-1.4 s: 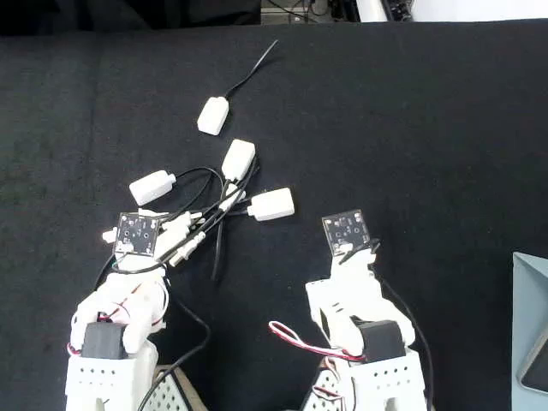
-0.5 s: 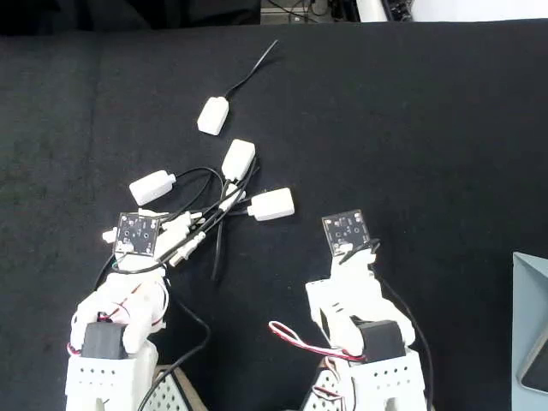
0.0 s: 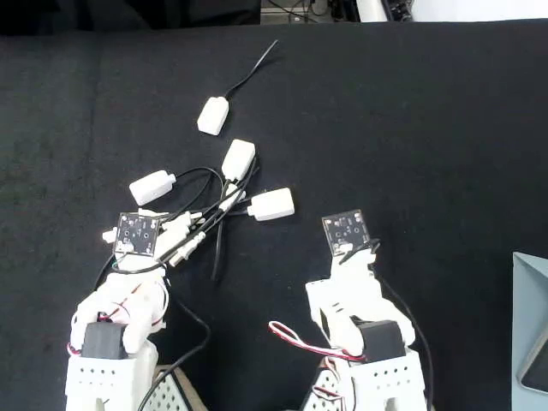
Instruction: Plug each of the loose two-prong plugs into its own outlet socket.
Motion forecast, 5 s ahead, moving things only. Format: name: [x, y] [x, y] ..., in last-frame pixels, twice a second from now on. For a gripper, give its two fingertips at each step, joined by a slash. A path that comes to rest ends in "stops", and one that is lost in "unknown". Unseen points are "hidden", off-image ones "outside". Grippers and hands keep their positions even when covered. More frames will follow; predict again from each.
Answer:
white two-prong plug: [188, 248] [188, 248] [188, 248] [188, 248] [188, 248] [188, 248] [188, 248] [188, 248] [197, 257] [203, 259] [204, 259]
left gripper: [141, 278]/[150, 280] [131, 277]/[139, 278] [120, 275]/[129, 276] [110, 274]/[118, 274] [104, 274]/[112, 274] stops
right gripper: [330, 289]/[338, 288] [329, 288]/[337, 286] [328, 287]/[337, 285] [327, 285]/[336, 283] [320, 260]/[329, 258] [284, 209]/[295, 205] [237, 205]/[250, 200] [224, 200]/[241, 196] [224, 200]/[238, 197] [246, 189]/[261, 186] [233, 204]/[251, 200]

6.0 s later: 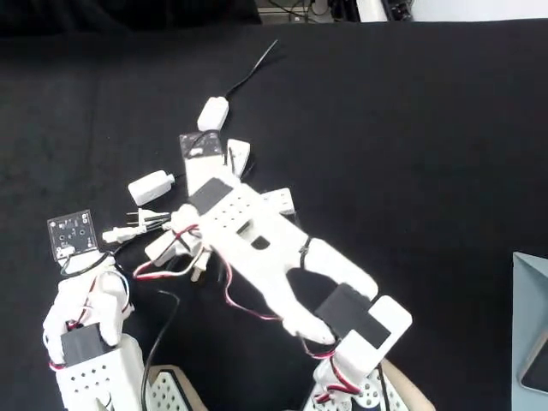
white two-prong plug: [204, 259] [204, 259] [204, 259] [203, 260] [203, 261] hidden [237, 212] [223, 221] [222, 228] [225, 234] [228, 241]
left gripper: [93, 276]/[101, 275] [93, 276]/[101, 275] [93, 276]/[101, 275] [93, 276]/[101, 275] [93, 276]/[101, 275] [89, 265]/[98, 264] [81, 223]/[87, 221] [121, 176]/[127, 175] [153, 169]/[159, 169] [180, 173]/[186, 173] [207, 176]/[213, 177]
right gripper: [188, 246]/[211, 241] [188, 250]/[212, 247] [188, 254]/[212, 253] [193, 258]/[211, 258] [196, 259]/[210, 259] [211, 241]/[226, 239] [228, 224]/[241, 219] [216, 228]/[232, 220] [215, 234]/[231, 226] [218, 241]/[234, 232] [222, 247]/[237, 238]

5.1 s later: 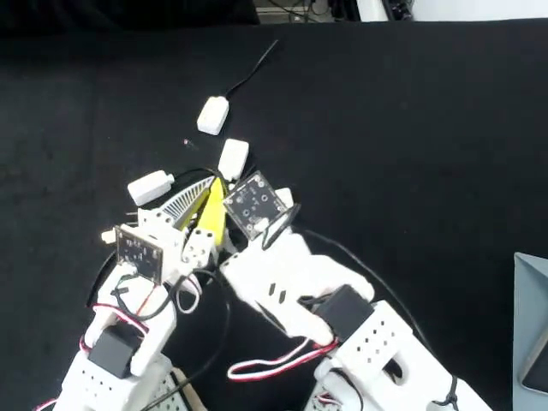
white two-prong plug: [229, 242] [276, 203] [296, 183] [302, 183] [300, 184] [289, 186] [285, 186] [289, 182] [284, 182] [286, 186] [289, 187]
left gripper: [212, 176]/[218, 178] [189, 176]/[201, 178] [179, 194]/[191, 197] [180, 207]/[194, 211] [193, 224]/[211, 231] stops
right gripper: [223, 248]/[237, 240] [268, 203]/[285, 204] [287, 182]/[304, 188] [293, 183]/[309, 188] [291, 184]/[307, 189] [280, 186]/[297, 191] [277, 186]/[294, 190] [281, 182]/[297, 187] [276, 184]/[292, 187] [278, 189]/[294, 192] [280, 192]/[297, 195]

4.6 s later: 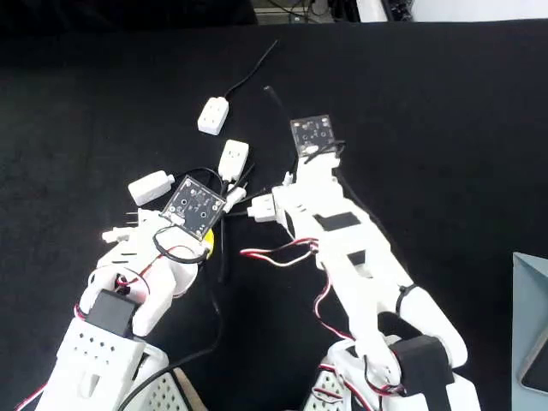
white two-prong plug: [286, 187] [288, 186] [284, 187] [279, 207] [275, 207] hidden hidden [379, 212] stops
white outlet socket: [271, 206] [269, 210] [268, 212] [262, 221] [260, 224] [265, 228] [265, 229] [265, 229] [267, 223] [258, 223] [252, 236]
left gripper: [192, 222]/[211, 230] [192, 222]/[211, 231] [192, 224]/[211, 233] [192, 224]/[211, 235] [192, 226]/[211, 238] [193, 232]/[212, 244] [218, 244]/[241, 254] [241, 238]/[264, 248] [248, 229]/[267, 238] [240, 232]/[254, 239] [229, 245]/[245, 253]
right gripper: [278, 190]/[295, 193] [280, 191]/[296, 194] [276, 193]/[292, 196] [270, 209]/[287, 212] [272, 208]/[289, 209] [303, 195]/[319, 198] [363, 182]/[378, 189] [370, 211]/[386, 218] stops

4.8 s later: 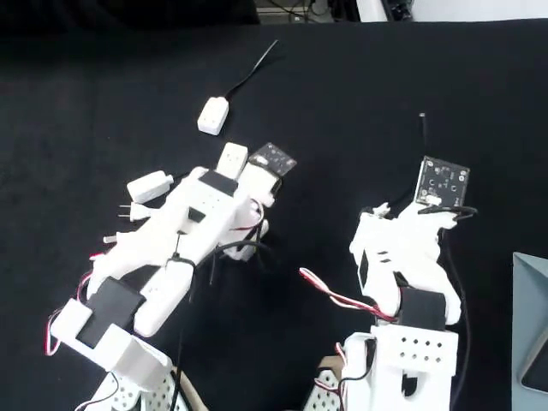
white two-prong plug: [378, 214] [378, 214] [322, 216] [276, 224] [259, 231] [261, 227] [263, 223] [261, 222] [261, 220] [263, 221] [265, 225]
left gripper: [231, 241]/[245, 248] [226, 251]/[246, 261] [190, 235]/[211, 241] [157, 222]/[182, 225] [137, 216]/[167, 219] [128, 216]/[157, 218] [118, 216]/[148, 217] stops
right gripper: [367, 212]/[384, 220] [366, 213]/[384, 219] [312, 217]/[330, 220] [267, 226]/[285, 226] [251, 233]/[269, 233] [253, 229]/[271, 229] [255, 224]/[272, 225] [253, 223]/[271, 224] [253, 222]/[270, 223] [255, 223]/[273, 224] [257, 226]/[275, 227]

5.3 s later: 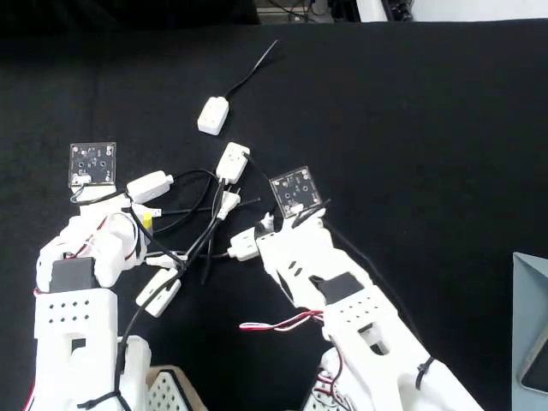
white two-prong plug: [266, 227] [264, 232] hidden hidden hidden hidden hidden hidden hidden hidden [370, 99]
white outlet socket: [251, 241] [251, 244] [252, 245] [252, 246] [291, 222] [316, 187] [336, 150] [356, 114] [359, 109] hidden [359, 109]
right gripper: [259, 229]/[276, 229] [257, 234]/[273, 235] [256, 238]/[272, 240] [256, 242]/[271, 243] [294, 218]/[310, 222] [320, 182]/[335, 186] [339, 144]/[355, 149] [359, 105]/[375, 111] [343, 94]/[367, 100] [308, 127]/[332, 128] [290, 173]/[312, 170]

